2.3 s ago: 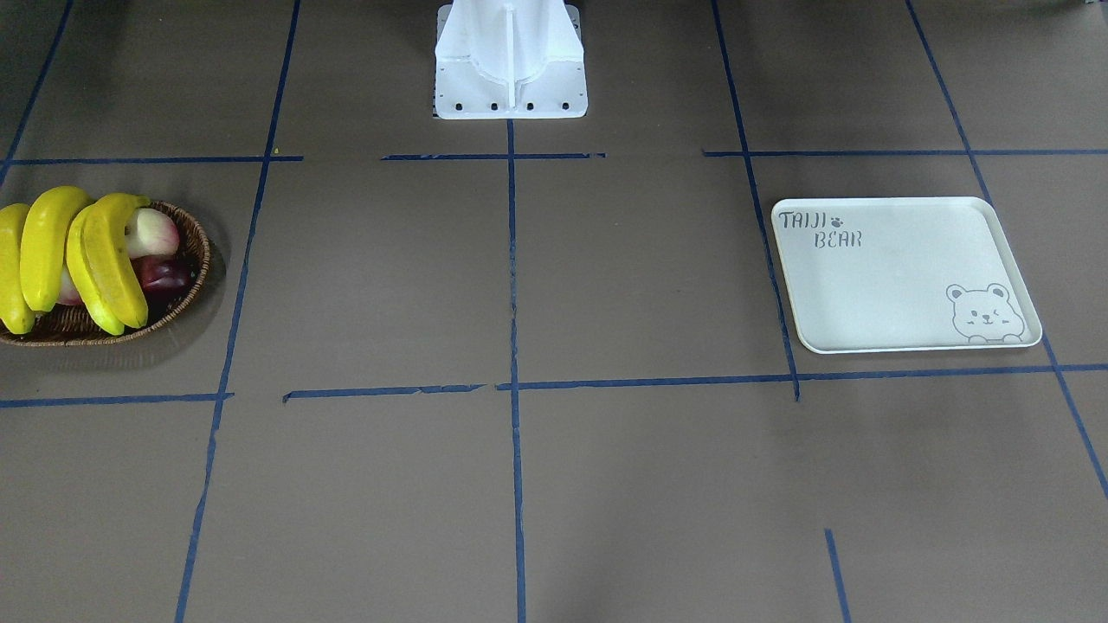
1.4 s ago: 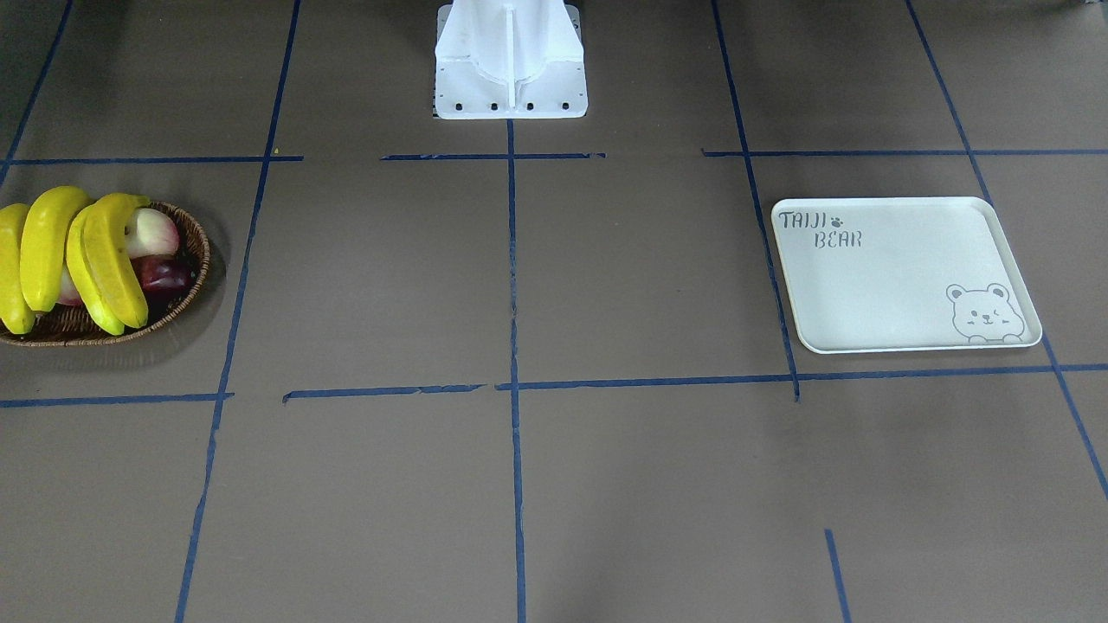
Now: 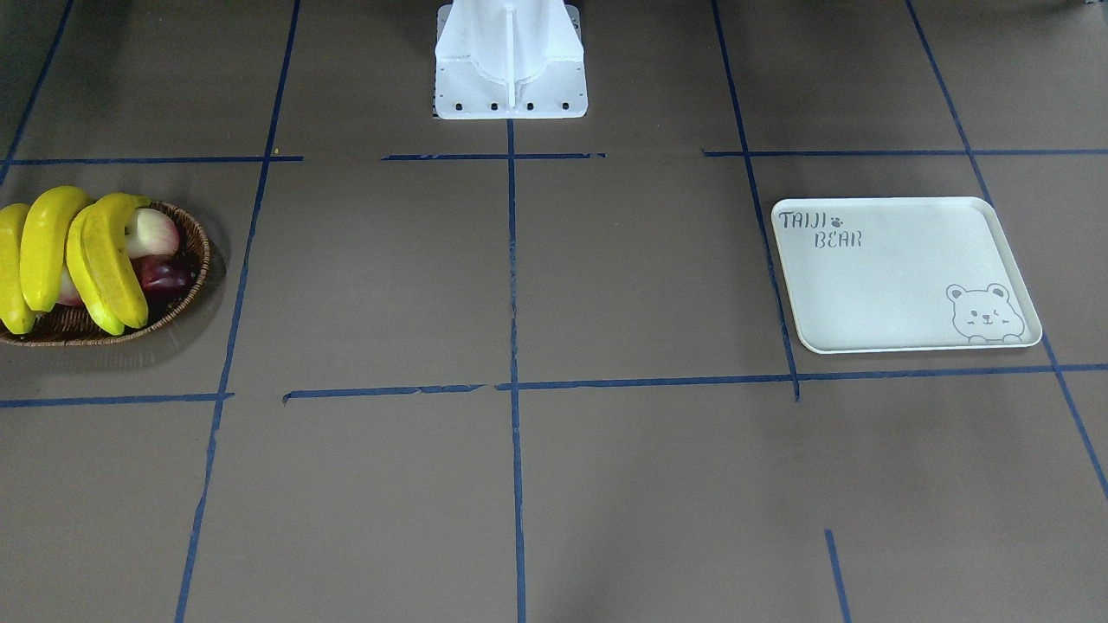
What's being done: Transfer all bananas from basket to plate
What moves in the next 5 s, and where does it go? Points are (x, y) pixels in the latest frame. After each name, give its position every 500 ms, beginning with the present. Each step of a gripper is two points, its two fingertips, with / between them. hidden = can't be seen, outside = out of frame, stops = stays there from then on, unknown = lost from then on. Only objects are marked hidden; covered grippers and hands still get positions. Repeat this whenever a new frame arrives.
robot's right gripper: outside outside outside outside outside (58, 212)/outside (139, 215)/(77, 223) stops

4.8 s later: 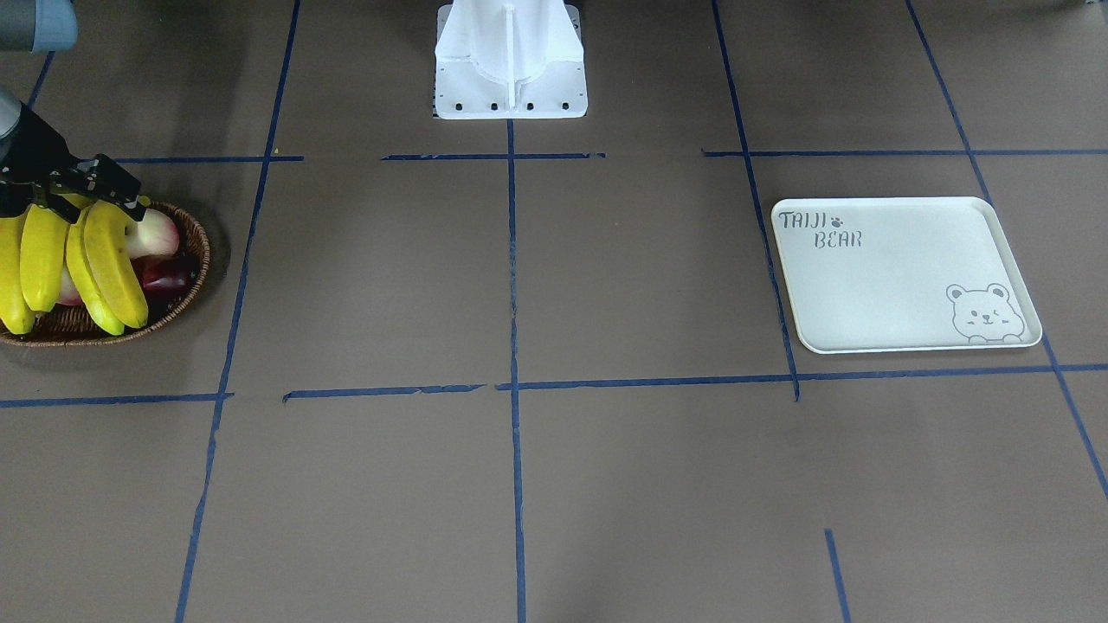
yellow banana: (114, 260) (115, 259) (116, 258) (164, 253) (228, 246) (297, 234) (384, 205) (470, 175) (523, 157) stops
robot's left gripper: outside outside outside outside (1106, 231)/(1045, 231) (893, 242)/(855, 242) (693, 204)/(664, 206) (604, 182)/(576, 187) (581, 177)/(551, 184) (558, 182)/(526, 189) (548, 178)/(518, 184)
robot's right gripper: (144, 217)/(83, 219) (138, 225)/(83, 226) (127, 227)/(102, 227) (124, 204)/(98, 206) (201, 215)/(178, 220) (296, 198)/(275, 205) (419, 156)/(400, 167) (514, 120)/(494, 134) (525, 113)/(506, 128) stops

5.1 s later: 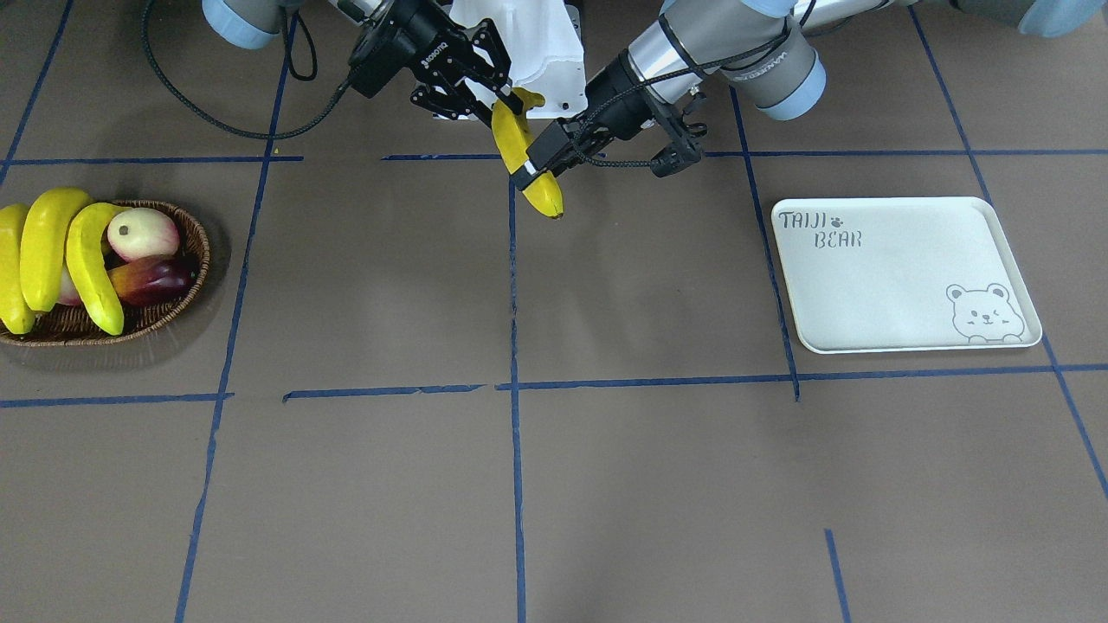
yellow banana: (523, 157) (571, 174) (619, 190) (667, 206) (778, 214) (918, 228) (945, 258) (967, 281) stops
robot's left gripper: (547, 177)/(517, 182) (537, 179)/(525, 181) (554, 192)/(542, 196) (664, 230)/(650, 235) (834, 241)/(819, 246) (934, 249)/(917, 255) (983, 274)/(966, 281) (990, 284)/(961, 295) (986, 273)/(937, 288) (967, 280)/(922, 297) (946, 286)/(903, 305)
robot's right gripper: (526, 111)/(506, 127) (530, 101)/(501, 125) (529, 83)/(481, 123) (474, 98)/(419, 128) (379, 156)/(316, 172) (284, 176)/(217, 191) (241, 172)/(173, 188) (232, 173)/(164, 188) (177, 166)/(107, 182) (76, 156)/(3, 170) (54, 184)/outside

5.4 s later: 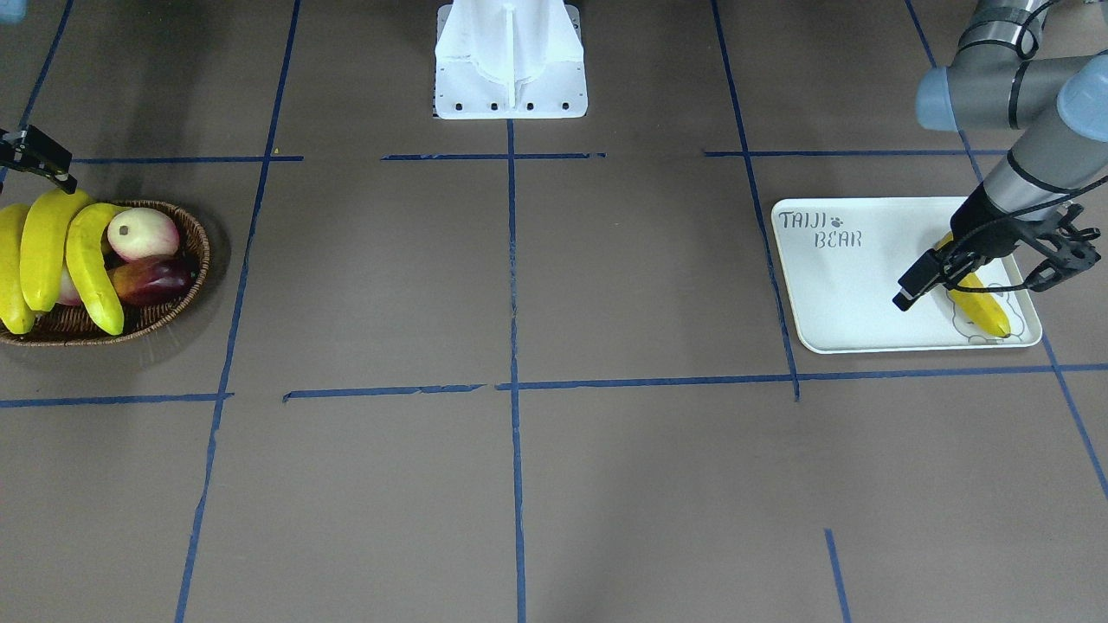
yellow banana: (47, 246) (47, 246) (47, 246) (43, 237) (37, 224) (26, 201) (192, 192) (373, 184) (472, 155) (502, 134) (510, 132)
robot's left gripper: (941, 287)/(899, 305) (942, 287)/(899, 306) (942, 288)/(899, 307) (940, 287)/(898, 306) (941, 288)/(899, 307) (940, 288)/(898, 306) (871, 297)/(832, 317) (733, 283)/(702, 299) (609, 216)/(578, 223) (552, 182)/(515, 183) (517, 162)/(478, 160)
robot's right gripper: (72, 189)/(5, 192) (84, 196)/(18, 199) (85, 208)/(20, 209) (78, 216)/(40, 217) (77, 211)/(50, 212) (60, 169)/(32, 173) (179, 201)/(152, 209) (408, 175)/(383, 185) (499, 118)/(477, 132) (526, 98)/(504, 114) (529, 95)/(507, 111)

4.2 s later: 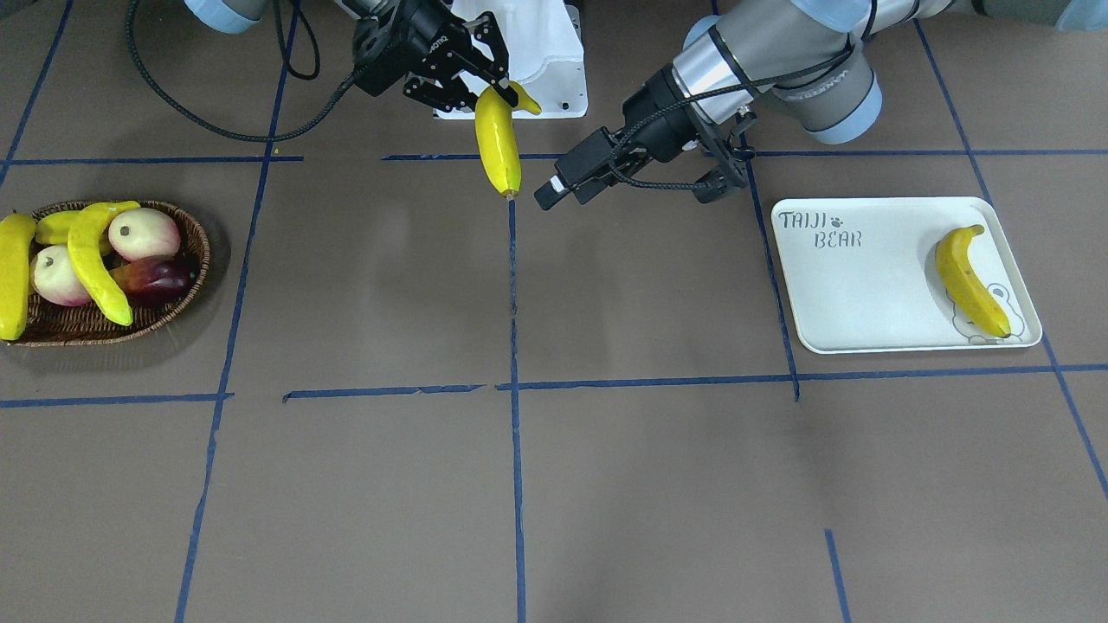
yellow banana: (499, 137) (505, 132) (519, 140) (540, 156) (560, 173) (690, 200) (842, 230) (868, 247) (893, 263) (919, 280) (919, 280)
robot's left gripper: (583, 202)/(550, 206) (533, 170)/(494, 169) (511, 161)/(475, 159) (498, 164)/(482, 163) (527, 189)/(511, 190) (701, 250)/(683, 252) (850, 266)/(831, 269) (911, 290)/(890, 295) (934, 293)/(903, 299) (970, 280)/(915, 288) (971, 271)/(916, 279)
robot's right gripper: (519, 105)/(496, 120) (528, 96)/(506, 111) (529, 95)/(506, 111) (532, 88)/(501, 109) (526, 58)/(473, 98) (425, 86)/(365, 115) (267, 145)/(201, 167) (194, 155)/(126, 177) (159, 164)/(89, 182) (111, 167)/(37, 182) (45, 178)/outside

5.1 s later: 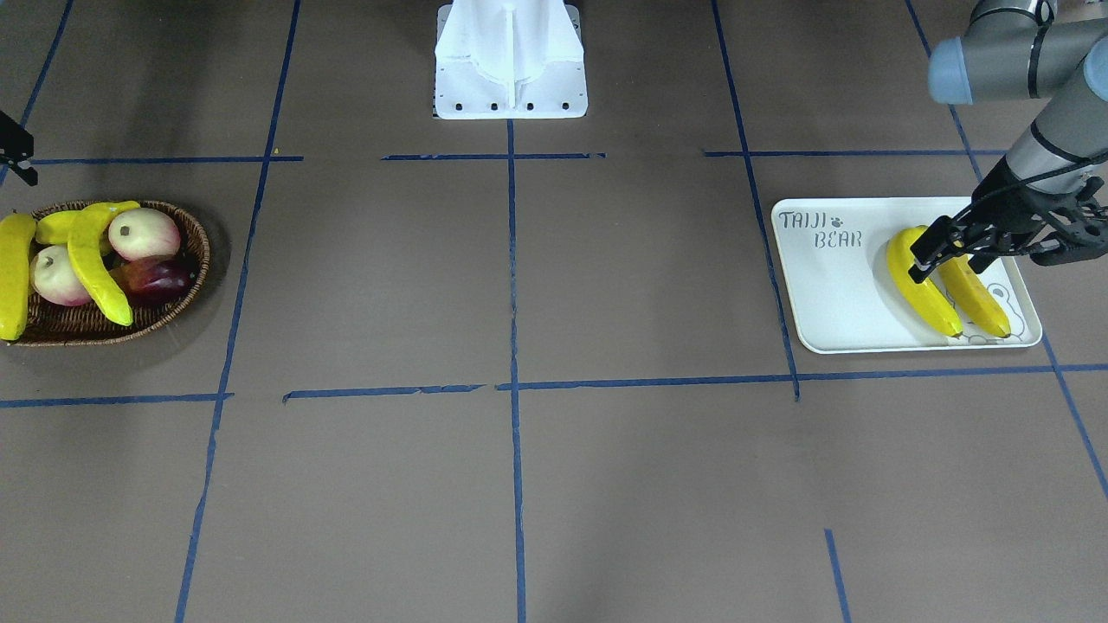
yellow banana: (12, 275) (12, 275) (12, 275) (12, 275) (7, 273) (0, 270) (1, 234) (127, 222) (283, 200) (439, 179) (477, 161)
robot's left gripper: (969, 270)/(915, 278) (964, 269)/(909, 278) (962, 270)/(907, 278) (960, 274)/(905, 282) (960, 274)/(905, 283) (960, 275)/(905, 283) (957, 274)/(902, 283) (915, 278)/(866, 291) (779, 260)/(737, 271) (629, 208)/(590, 204) (544, 184)/(503, 176)
robot's right gripper: (36, 182)/outside (26, 217)/outside (45, 222)/outside (38, 228)/outside (25, 237)/outside (13, 227)/outside (15, 198)/outside (183, 192)/(157, 201) (408, 162)/(385, 172) (482, 122)/(462, 138) (517, 107)/(497, 124)

